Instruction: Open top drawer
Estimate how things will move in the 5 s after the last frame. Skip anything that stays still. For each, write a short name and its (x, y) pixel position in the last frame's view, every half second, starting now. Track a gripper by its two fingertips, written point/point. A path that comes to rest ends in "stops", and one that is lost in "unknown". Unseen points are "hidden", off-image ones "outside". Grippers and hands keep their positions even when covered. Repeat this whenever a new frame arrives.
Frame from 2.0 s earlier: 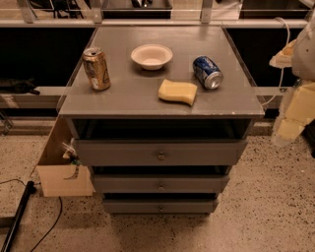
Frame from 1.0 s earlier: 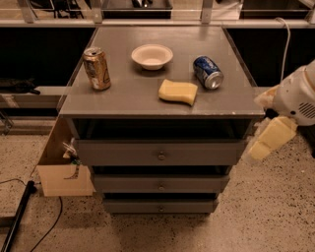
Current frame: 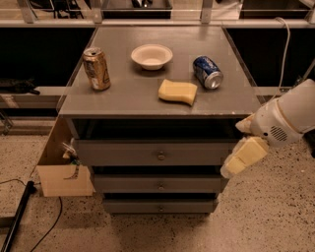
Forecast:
robot gripper: (223, 174)/(236, 126) (211, 179)/(228, 136) (199, 176)/(221, 140) (196, 176)/(221, 141) (194, 176)/(221, 142) (186, 171)/(215, 138) (178, 165)/(210, 135) (177, 162)/(209, 133) (177, 163)/(209, 135) (169, 160)/(198, 130) (165, 161)/(193, 130)

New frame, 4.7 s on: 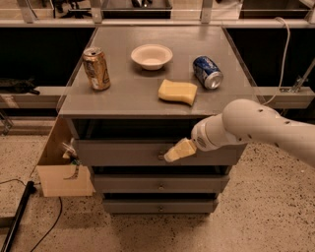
robot gripper: (166, 158)/(194, 128) (165, 163)/(192, 131) (164, 167)/(189, 134) (163, 170)/(188, 137) (166, 164)/(185, 139) (171, 155)/(181, 143) (174, 151)/(180, 144) (175, 152)/(180, 146) (175, 153)/(181, 147) (175, 155)/(186, 142) (175, 156)/(187, 141)

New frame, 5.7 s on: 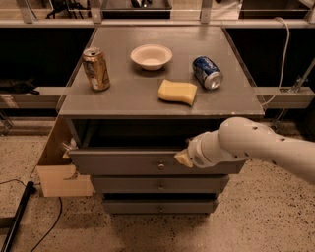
robot gripper: (175, 157)/(187, 141) (175, 157)/(185, 143) (174, 157)/(183, 144) (173, 160)/(184, 143) (167, 169)/(189, 137) (164, 176)/(193, 132) (166, 169)/(188, 138) (170, 160)/(182, 144) (173, 156)/(181, 145) (177, 152)/(181, 146) (180, 147)/(183, 143)

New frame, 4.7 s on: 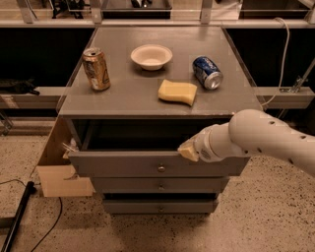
robot gripper: (178, 150)/(181, 146) (181, 145)/(184, 142) (184, 141)/(187, 137) (183, 140)/(185, 137) (185, 140)/(187, 137) (189, 140)/(191, 137) (187, 142)/(189, 139) (187, 143)/(189, 140) (187, 143)/(188, 140) (187, 143)/(188, 140) (180, 152)/(195, 134)

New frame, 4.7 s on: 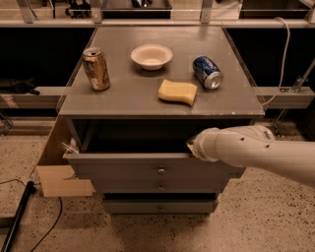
grey top drawer: (160, 151) (160, 156) (160, 158) (160, 159) (160, 159) (160, 159) (160, 161) (160, 162) stops
robot gripper: (187, 143)/(188, 140) (176, 157)/(198, 132) (175, 158)/(199, 131) (179, 152)/(195, 135) (186, 145)/(188, 141) (189, 159)/(192, 154) (191, 166)/(194, 161) (192, 168)/(195, 164) (188, 168)/(200, 153) (187, 166)/(193, 159) (187, 169)/(190, 165)

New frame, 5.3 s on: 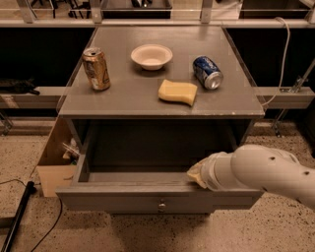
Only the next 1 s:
grey top drawer: (160, 167) (160, 176) (160, 176)
robot gripper: (187, 173)/(190, 169) (191, 189)/(194, 184) (190, 188)/(193, 184)

